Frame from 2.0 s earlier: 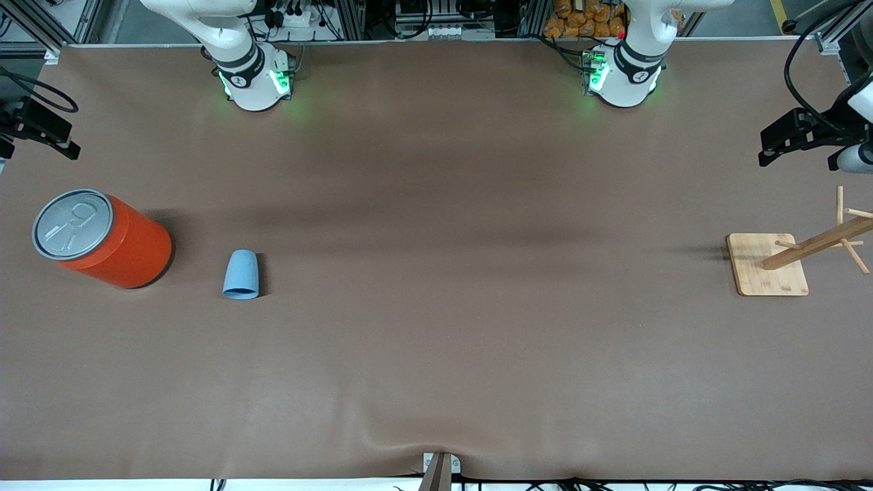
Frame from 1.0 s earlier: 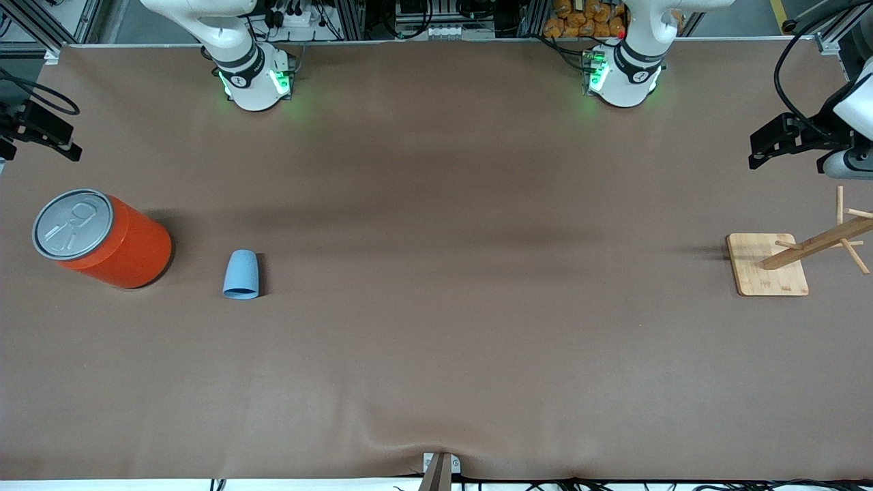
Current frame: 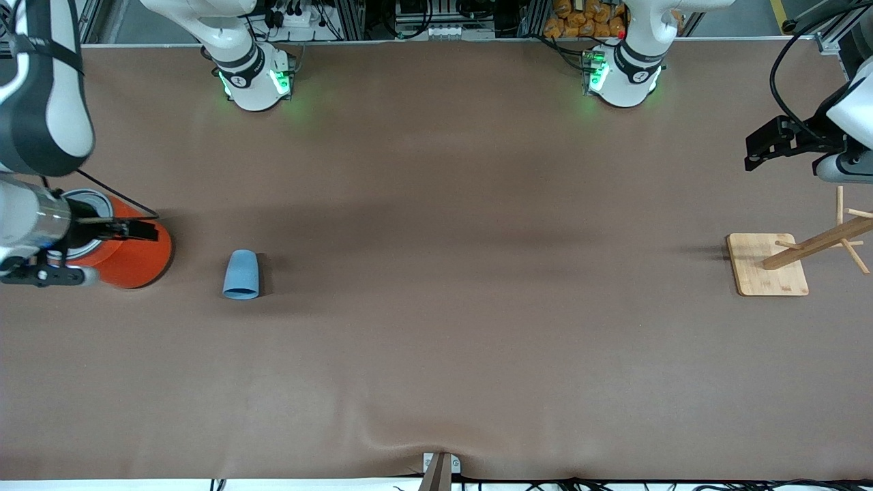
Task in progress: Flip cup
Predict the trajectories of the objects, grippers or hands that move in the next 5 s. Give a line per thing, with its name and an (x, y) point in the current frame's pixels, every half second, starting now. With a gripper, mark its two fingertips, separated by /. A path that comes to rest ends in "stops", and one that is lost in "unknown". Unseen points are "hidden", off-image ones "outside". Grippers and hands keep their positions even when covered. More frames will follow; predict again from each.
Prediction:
blue cup: (241, 276) (241, 276) (241, 276) (241, 276) (241, 276) (242, 276) (250, 277) (270, 277) (323, 269) (381, 249) (411, 239)
robot's right gripper: (107, 233)/(153, 234) (155, 248)/(195, 248) (184, 258)/(222, 257) (204, 265)/(241, 261) (216, 276)/(250, 272) (224, 280)/(253, 277) (226, 281)/(256, 276) (248, 287)/(280, 277) (307, 277)/(339, 265) (360, 254)/(391, 234) (405, 251)/(421, 222)

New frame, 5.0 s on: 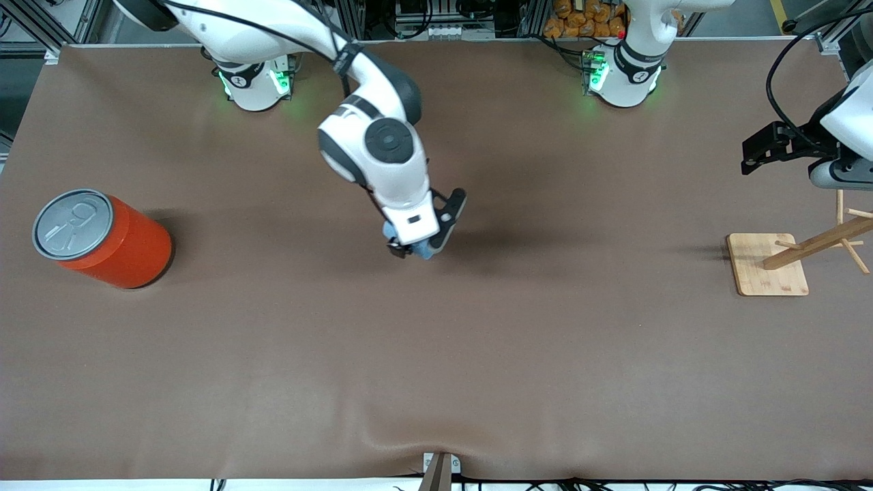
blue cup: (412, 239) (441, 229) (450, 223) (460, 216) stops
robot's left gripper: (746, 170)/(807, 173) (743, 175)/(804, 178) (741, 182)/(800, 185) (728, 211)/(784, 213) (678, 232)/(725, 236) (625, 230)/(658, 239) (586, 228)/(609, 238) (526, 211)/(550, 222) (470, 201)/(496, 210) (466, 197)/(491, 203) (460, 202)/(487, 207)
robot's right gripper: (408, 251)/(422, 221) (446, 242)/(446, 214) (462, 232)/(459, 206) (467, 227)/(463, 202) (463, 231)/(461, 206) (464, 230)/(463, 200) (460, 205)/(461, 172) (429, 229)/(440, 192) (372, 272)/(394, 236) (293, 313)/(330, 284) (229, 325)/(276, 313)

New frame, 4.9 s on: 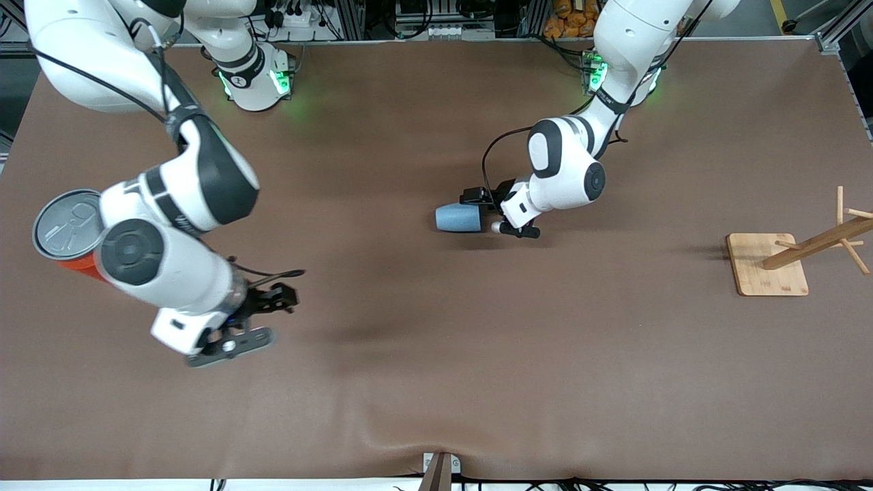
blue cup: (458, 218) (458, 218) (458, 218) (462, 220) (488, 234) (546, 257) (607, 277) hidden hidden hidden (667, 282)
robot's left gripper: (461, 201)/(487, 206) (453, 208)/(479, 211) (453, 209)/(476, 211) (456, 214)/(462, 215) (470, 229)/(472, 230) (521, 260)/(524, 261) (597, 272)/(601, 273) (650, 281)/(653, 282) (653, 285)/(656, 285) (643, 284)/(659, 287) (653, 276)/(697, 282)
robot's right gripper: (239, 324)/(285, 310) (168, 337)/(217, 329) (136, 329)/(185, 324) (105, 290)/(153, 290) (79, 238)/(129, 245) (60, 206)/(112, 213) (7, 180)/(65, 190) (14, 182)/(66, 191) (24, 183)/(77, 190) stops

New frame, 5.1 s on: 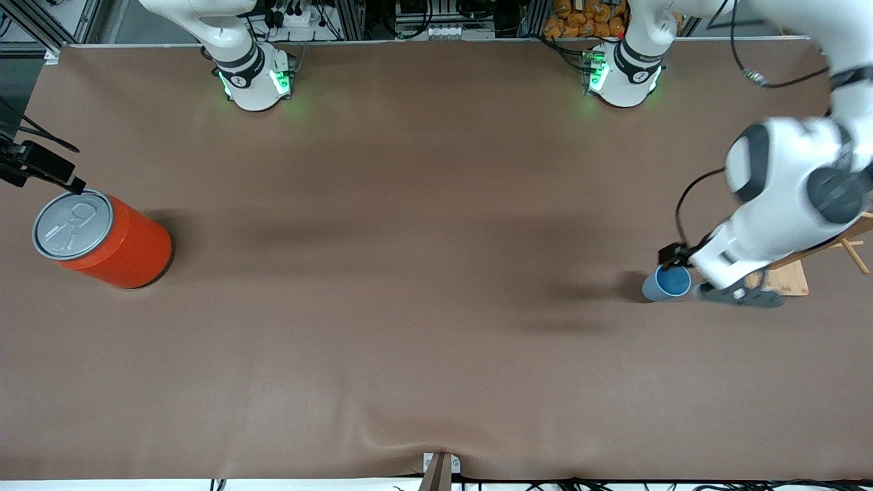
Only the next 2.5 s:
robot's left gripper: (664, 269)/(710, 274) (709, 221)/(762, 226) (729, 183)/(788, 189) (734, 146)/(796, 153) (737, 144)/(800, 151) (740, 145)/(803, 150)

